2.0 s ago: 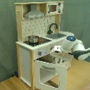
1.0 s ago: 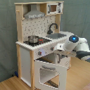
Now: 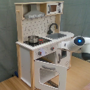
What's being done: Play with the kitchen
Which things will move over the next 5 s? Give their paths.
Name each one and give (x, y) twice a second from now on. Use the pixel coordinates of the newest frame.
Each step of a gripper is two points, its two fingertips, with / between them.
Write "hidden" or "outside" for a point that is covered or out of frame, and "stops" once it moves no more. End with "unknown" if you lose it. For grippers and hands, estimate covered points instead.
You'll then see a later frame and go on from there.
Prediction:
gripper: (62, 49)/(71, 51) (64, 48)/(72, 49) (64, 48)/(73, 49) (63, 48)/(71, 48) (59, 48)/(67, 48) (56, 49)/(64, 49) (54, 50)/(62, 49) (55, 49)/(62, 48) (57, 48)/(64, 47) (59, 48)/(65, 46) (60, 49)/(65, 47)

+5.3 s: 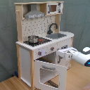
gripper: (58, 49)/(64, 48) (56, 49)/(62, 47) (54, 49)/(59, 47) (53, 50)/(58, 48) (52, 50)/(57, 48) (50, 50)/(55, 48) (49, 50)/(54, 48) (52, 49)/(52, 49) stops

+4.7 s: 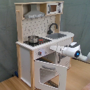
gripper: (52, 49)/(52, 49) (52, 49)/(52, 49) (52, 49)/(52, 49) (52, 49)/(52, 49) (52, 49)/(52, 49) (52, 47)/(53, 50) (51, 46)/(53, 52) (52, 49)/(54, 55) (54, 51)/(56, 56) (56, 51)/(58, 57) (57, 50)/(59, 55)

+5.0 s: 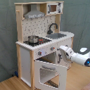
gripper: (57, 50)/(59, 55) (58, 47)/(60, 52) (59, 45)/(61, 49) (59, 43)/(62, 47) (60, 41)/(63, 44) (61, 39)/(64, 41) (61, 37)/(65, 39) (61, 35)/(65, 36) (61, 32)/(65, 32) (61, 28)/(65, 28) (61, 25)/(66, 24)

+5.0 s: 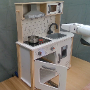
gripper: (61, 25)/(66, 24) (61, 23)/(66, 22) (61, 20)/(66, 19) (59, 18)/(64, 17) (57, 16)/(62, 15) (54, 15)/(60, 14) (52, 16)/(57, 14) (50, 15)/(55, 14) (48, 14)/(53, 13) (46, 12)/(52, 11) (48, 11)/(48, 11)

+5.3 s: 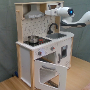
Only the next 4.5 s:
white toy microwave door: (54, 8) (55, 8) (56, 9) (56, 9) (57, 9) (58, 9) (58, 9) stops
gripper: (49, 11)/(49, 11) (50, 11)/(50, 11) (52, 11)/(52, 11) (53, 11)/(53, 11) (55, 12)/(55, 12) (56, 12)/(56, 12) (54, 12)/(58, 11) (55, 7)/(59, 6) (56, 1)/(61, 1) (55, 1)/(59, 1)

